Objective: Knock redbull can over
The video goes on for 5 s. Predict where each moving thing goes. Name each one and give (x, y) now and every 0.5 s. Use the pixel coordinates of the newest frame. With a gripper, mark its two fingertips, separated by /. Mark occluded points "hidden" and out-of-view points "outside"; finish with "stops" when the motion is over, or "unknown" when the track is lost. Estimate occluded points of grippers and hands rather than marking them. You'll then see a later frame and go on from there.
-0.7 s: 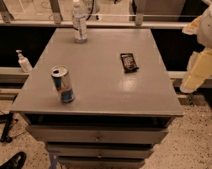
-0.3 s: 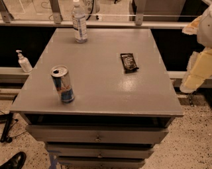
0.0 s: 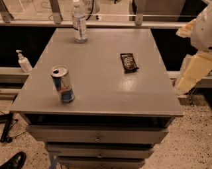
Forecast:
blue and silver Red Bull can: (63, 84) (63, 84) (63, 84) (63, 84) (63, 84) (62, 85) (62, 85) (70, 76) (79, 67) (88, 61) (95, 65)
robot gripper with yellow fingers: (178, 92)/(177, 33) (146, 95)/(149, 45) (120, 98)/(127, 53) (98, 101)/(107, 58) (76, 105)/(87, 64) (65, 101)/(74, 70) (54, 97)/(62, 77) (64, 87)/(69, 69) (74, 77)/(76, 60) (84, 70)/(84, 55) (94, 74)/(93, 60)

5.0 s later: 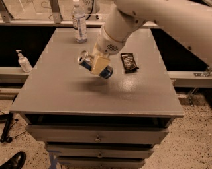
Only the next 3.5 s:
blue and silver Red Bull can: (95, 65) (105, 64) (112, 59) (110, 57) (108, 57) (108, 58) stops
robot gripper with yellow fingers: (94, 74)/(93, 60) (104, 72)/(104, 59) (112, 67)/(112, 55) (109, 64)/(109, 53) (110, 66)/(110, 50) (111, 69)/(114, 47) (113, 72)/(117, 45) (143, 67)/(146, 28)

